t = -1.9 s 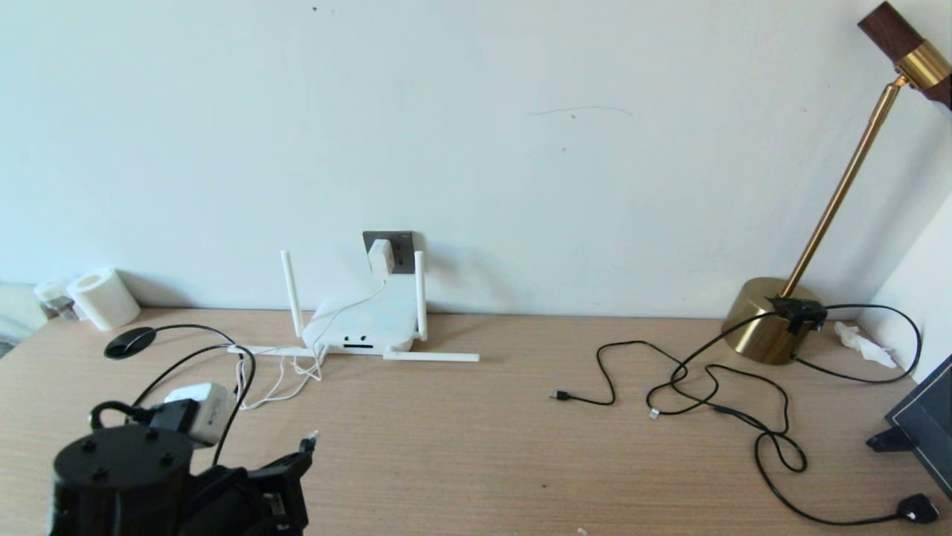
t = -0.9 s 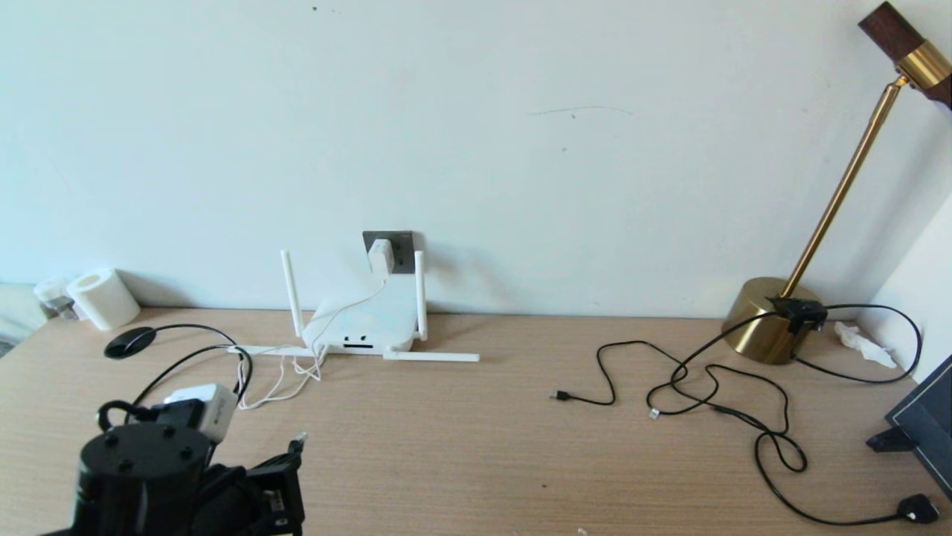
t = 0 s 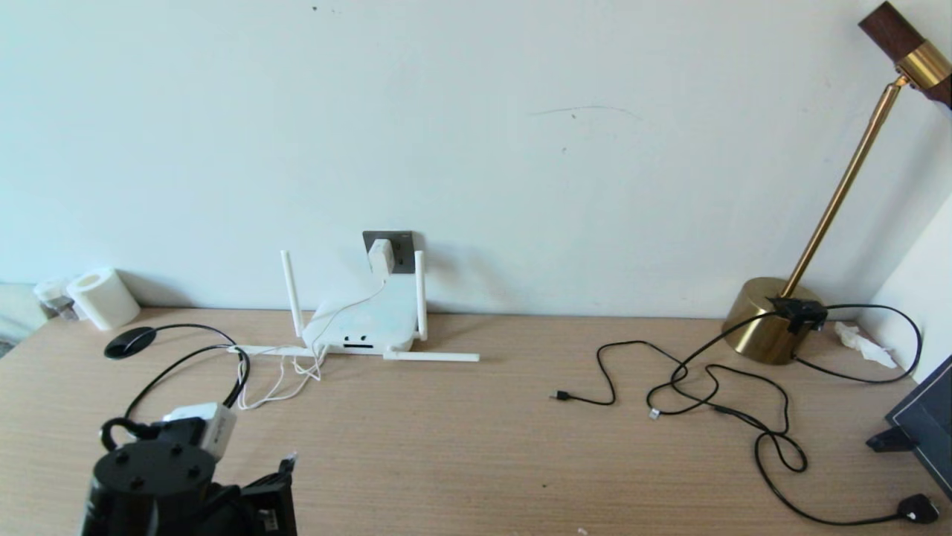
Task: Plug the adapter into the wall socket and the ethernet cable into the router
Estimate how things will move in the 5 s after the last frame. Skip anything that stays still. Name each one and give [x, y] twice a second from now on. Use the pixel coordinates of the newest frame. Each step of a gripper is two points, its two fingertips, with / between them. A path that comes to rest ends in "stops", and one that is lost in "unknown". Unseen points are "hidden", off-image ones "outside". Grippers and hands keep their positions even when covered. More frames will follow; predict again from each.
black ethernet cable: [228, 429] [229, 429] [228, 432] [238, 439] [244, 434] [244, 428] [245, 420] [248, 417] [243, 414] stops
robot's left gripper: [269, 466]/[274, 466] [277, 459]/[281, 459] [275, 447]/[279, 446] [305, 408]/[309, 408] [322, 386]/[325, 386] [321, 381]/[324, 381] [329, 373]/[331, 373] [331, 371]/[334, 371] [325, 369]/[328, 369] [328, 359]/[331, 359] [329, 359]/[332, 359]

